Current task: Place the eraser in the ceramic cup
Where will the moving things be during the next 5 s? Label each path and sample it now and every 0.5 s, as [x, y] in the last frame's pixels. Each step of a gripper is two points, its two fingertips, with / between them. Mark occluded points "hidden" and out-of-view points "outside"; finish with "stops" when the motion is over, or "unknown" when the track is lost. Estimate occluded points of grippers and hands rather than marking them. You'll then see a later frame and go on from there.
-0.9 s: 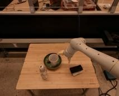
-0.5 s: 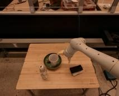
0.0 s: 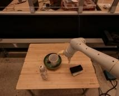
black eraser: [76, 69] [76, 69] [76, 69] [76, 69] [76, 69] [76, 69] [76, 69] [76, 69] [76, 69] [75, 68] [74, 65]
robot's right gripper: [68, 62]/[58, 55] [68, 62]/[58, 55] [68, 62]/[58, 55] [74, 58]/[64, 50] [76, 59]/[67, 49] [81, 64]/[72, 54] [83, 68]/[74, 58] [82, 71]/[73, 61] [80, 71]/[73, 64] [77, 70]/[74, 66] [78, 69]/[74, 65]

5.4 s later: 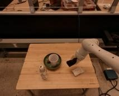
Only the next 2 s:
black eraser: [73, 62] [62, 57] [53, 54] [52, 56] [52, 57]
robot's right gripper: [76, 63]/[72, 59] [65, 55]/[60, 51] [56, 55]/[52, 51] [57, 58]/[50, 53] [59, 59]/[49, 52]

